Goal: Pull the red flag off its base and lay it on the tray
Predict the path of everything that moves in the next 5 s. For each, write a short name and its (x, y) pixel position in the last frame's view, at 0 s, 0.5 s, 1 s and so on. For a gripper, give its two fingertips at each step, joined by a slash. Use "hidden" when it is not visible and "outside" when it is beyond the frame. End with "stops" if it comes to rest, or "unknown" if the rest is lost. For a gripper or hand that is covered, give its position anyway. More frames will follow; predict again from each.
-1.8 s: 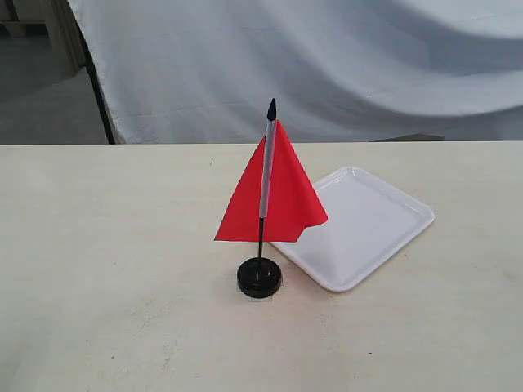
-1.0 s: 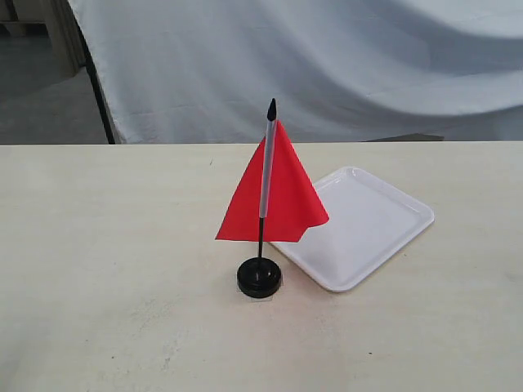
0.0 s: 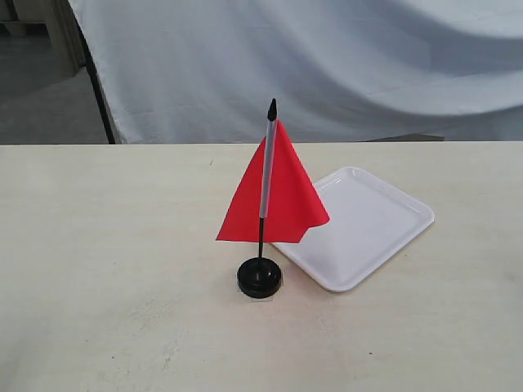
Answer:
red flag on a pole: (270, 189) (270, 189) (270, 189) (270, 189) (269, 189) (274, 161) (280, 132) (285, 104) (325, 180) (340, 236) (329, 237)
robot's right gripper: outside (444, 215)/(444, 215) (308, 263)/(308, 263) (259, 260)/(322, 228) (244, 251)/(303, 218) (234, 228)/(280, 205) (256, 216)/(259, 215) (271, 151)/(275, 149) (368, 186)/(369, 181) (375, 186)/(374, 182) (368, 207)/(364, 200)

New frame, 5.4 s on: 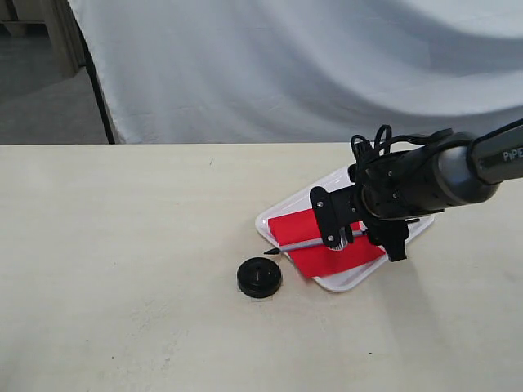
robot's right gripper: (378, 224)/(363, 181) (447, 184)/(447, 184) outside outside outside outside outside outside stops

